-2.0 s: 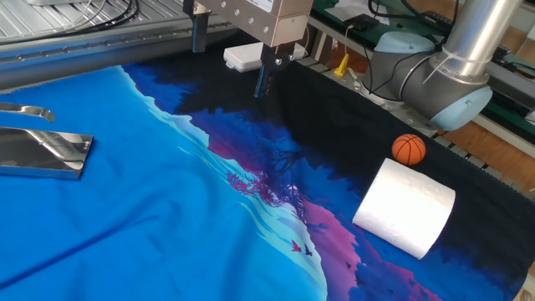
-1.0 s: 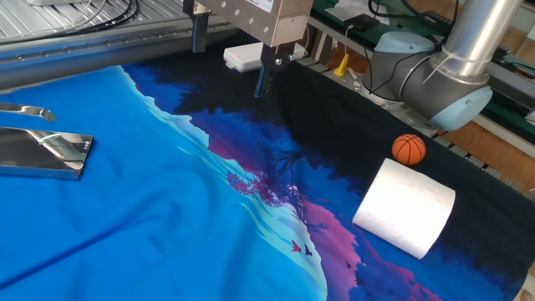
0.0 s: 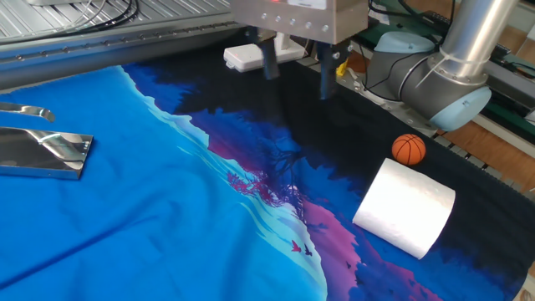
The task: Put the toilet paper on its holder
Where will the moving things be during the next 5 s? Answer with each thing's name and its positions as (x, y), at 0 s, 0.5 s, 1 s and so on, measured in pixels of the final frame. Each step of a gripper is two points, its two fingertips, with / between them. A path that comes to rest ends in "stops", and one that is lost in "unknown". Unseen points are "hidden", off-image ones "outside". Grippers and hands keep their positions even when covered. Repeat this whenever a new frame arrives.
robot gripper: (272, 78)/(326, 99) (288, 75)/(325, 91) (280, 76)/(295, 84) (267, 86)/(274, 88) (263, 89)/(269, 92) (262, 90)/(268, 93) (262, 90)/(268, 93) (263, 83)/(269, 86) (255, 72)/(262, 75) (252, 80)/(258, 83) (266, 113)/(273, 117)

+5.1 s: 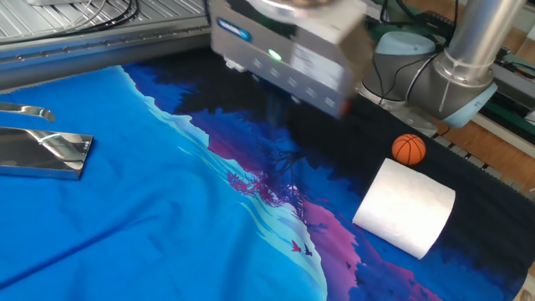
robot gripper: (271, 123)/(278, 126) (328, 173)/(335, 176) (363, 194)/(370, 197) (387, 201)/(394, 203) (390, 197)/(397, 200) (376, 194)/(383, 197) (372, 203)/(379, 205) (382, 205)/(390, 208) (390, 220)/(410, 230) (382, 206)/(461, 243) (358, 194)/(439, 232)

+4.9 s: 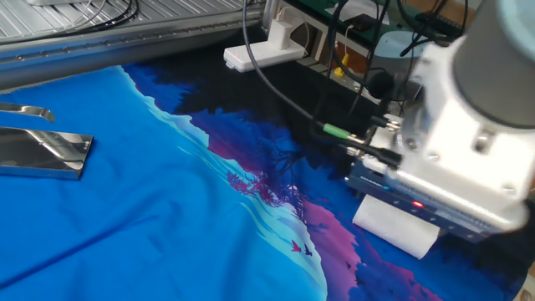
robot gripper: (358, 195)/(439, 233) (359, 189)/(439, 227) (358, 187)/(437, 227) (359, 186)/(436, 226) (364, 187)/(442, 227) (364, 186)/(441, 226) (362, 185)/(439, 224) (360, 186)/(439, 226) (357, 188)/(437, 228) (355, 184)/(435, 223) (358, 191)/(437, 231)

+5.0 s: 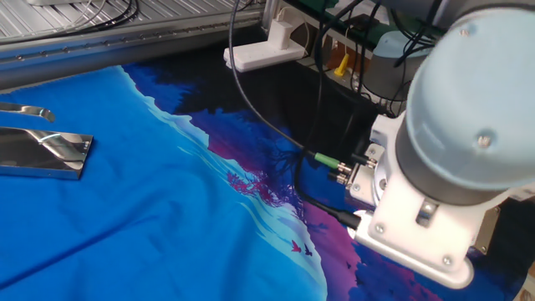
robot gripper: (358, 191)/(437, 231) (352, 200)/(433, 241) (344, 200)/(426, 241) (346, 243)/(428, 279) (350, 270)/(429, 297) (347, 275)/(426, 299) (348, 255)/(424, 292) (351, 246)/(423, 281) (345, 265)/(420, 298) (347, 253)/(420, 291) (347, 227)/(416, 263)

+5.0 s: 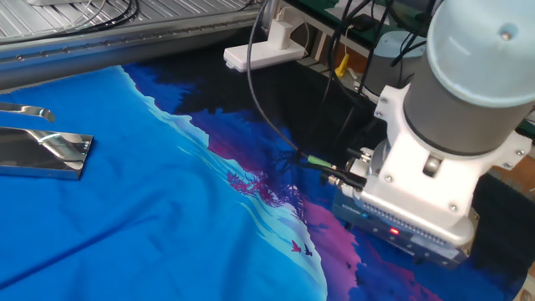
robot gripper: (347, 227)/(416, 263) (349, 219)/(431, 261) (353, 209)/(431, 251) (356, 201)/(433, 244) (358, 198)/(434, 243) (358, 195)/(433, 241) (357, 192)/(432, 239) (357, 191)/(431, 240) (359, 187)/(431, 241) (358, 183)/(430, 239) (360, 182)/(431, 239)

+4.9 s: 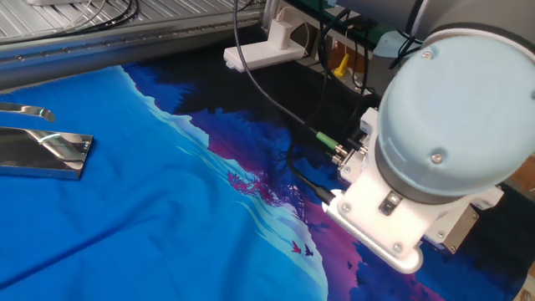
robot gripper: (359, 182)/(431, 239) (362, 180)/(431, 239) (363, 178)/(430, 238) (365, 177)/(430, 237) (368, 174)/(428, 235) stops

